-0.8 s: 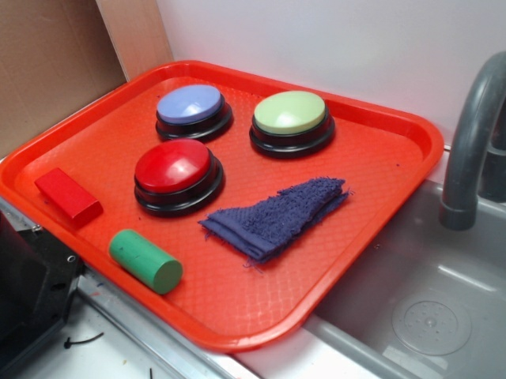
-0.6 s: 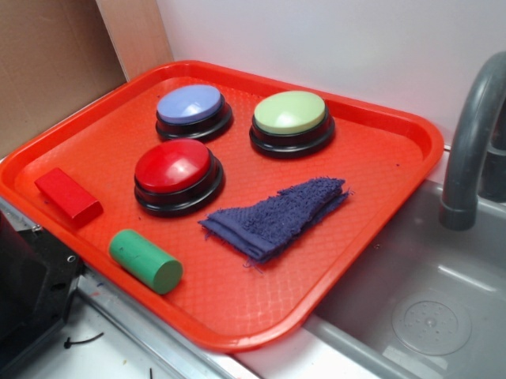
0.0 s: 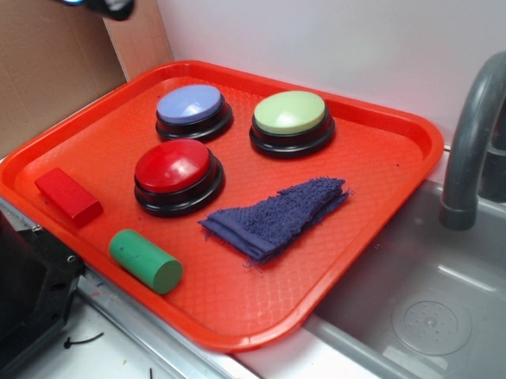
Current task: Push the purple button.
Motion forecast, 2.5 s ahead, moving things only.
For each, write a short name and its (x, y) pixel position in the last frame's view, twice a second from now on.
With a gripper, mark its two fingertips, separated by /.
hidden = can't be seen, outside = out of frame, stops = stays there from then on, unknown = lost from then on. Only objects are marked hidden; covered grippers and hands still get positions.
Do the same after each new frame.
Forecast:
robot's right gripper: outside/(117, 9) (159, 57)/(200, 71) (176, 93)/(213, 109) (157, 92)/(195, 108) (125, 36)/(166, 50) (100, 15)/(144, 28)

